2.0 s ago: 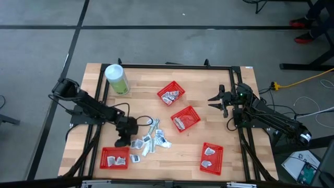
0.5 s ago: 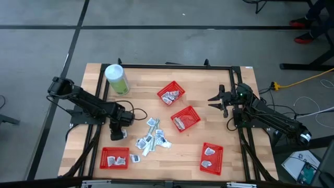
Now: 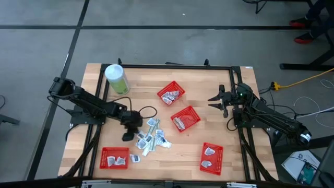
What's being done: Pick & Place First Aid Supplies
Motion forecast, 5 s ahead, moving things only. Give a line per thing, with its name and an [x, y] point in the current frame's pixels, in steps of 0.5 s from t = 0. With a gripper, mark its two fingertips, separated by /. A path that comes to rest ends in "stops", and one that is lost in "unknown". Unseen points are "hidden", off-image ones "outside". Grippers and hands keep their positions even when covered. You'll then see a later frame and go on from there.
red plastic basket: [115, 158] [115, 158] [115, 158] [115, 158] [116, 154] [122, 141] [126, 124] [126, 118] stops
robot's left gripper: [139, 133]/[139, 133] [149, 142]/[149, 142] [122, 160]/[122, 160] [114, 154]/[114, 154] [119, 149]/[118, 149] [127, 136]/[127, 136] [128, 114]/[128, 114] [141, 108]/[141, 108] [140, 143]/[140, 145] [138, 155]/[137, 158] [138, 156]/[137, 160]

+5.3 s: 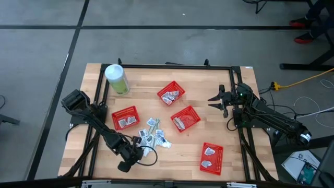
robot's left gripper: [138, 157]/[138, 158] [137, 152]/[137, 152] [138, 140]/[138, 140] [137, 123]/[137, 123] [133, 114]/[133, 115] [132, 114]/[132, 115] [133, 112]/[133, 113] [139, 112]/[139, 115] [155, 118]/[155, 120] [157, 124]/[157, 127] [158, 130]/[157, 132]

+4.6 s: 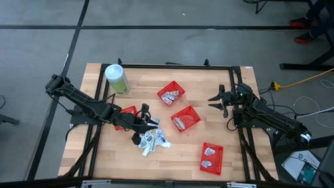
robot's left gripper: [158, 124]/[158, 127] [159, 127]/[158, 130] [163, 112]/[163, 115] [167, 123]/[166, 125] [172, 126]/[172, 127] [173, 119]/[172, 121] [172, 116]/[172, 118] [169, 118]/[169, 120] [165, 123]/[165, 125] [158, 121]/[158, 123] [156, 121]/[156, 123]

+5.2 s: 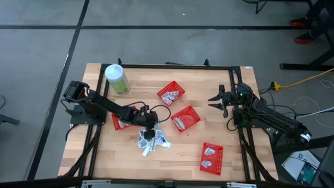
long wrapped bandage strip: [152, 128] [152, 128] hidden hidden [159, 123] [160, 122] [162, 118] [174, 117] [180, 115] [184, 121] [185, 123]
robot's left gripper: [156, 121]/[156, 124] [156, 122]/[157, 126] [158, 123]/[158, 127] [156, 122]/[156, 125] [157, 124]/[157, 125] [159, 124]/[159, 124] [161, 118]/[161, 118] [172, 117]/[172, 117] [178, 115]/[178, 115] [184, 120]/[184, 121] [182, 120]/[182, 120]

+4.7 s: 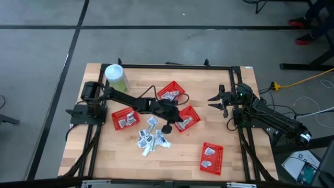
robot's left gripper: [183, 122]/[183, 122] [182, 120]/[182, 120] [182, 118]/[181, 120] [181, 118]/[180, 120] [168, 117]/[168, 120] [158, 117]/[158, 119] [151, 119]/[151, 121] [151, 122]/[151, 124] [153, 118]/[153, 120] stops

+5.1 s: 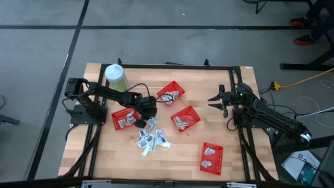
white and blue wipe packet: [152, 122] [154, 122] [154, 123] [155, 124] [160, 126] [168, 132] [178, 142] [193, 152] [203, 157] [206, 158] [208, 156]
robot's left gripper: [153, 117]/[152, 119] [154, 119]/[153, 121] [153, 120]/[153, 120] [156, 122]/[156, 122] [163, 123]/[163, 123] [171, 129]/[171, 129] [179, 140]/[179, 140] [195, 148]/[195, 148] [206, 156]/[206, 156] [209, 155]/[209, 155] [211, 148]/[208, 151]

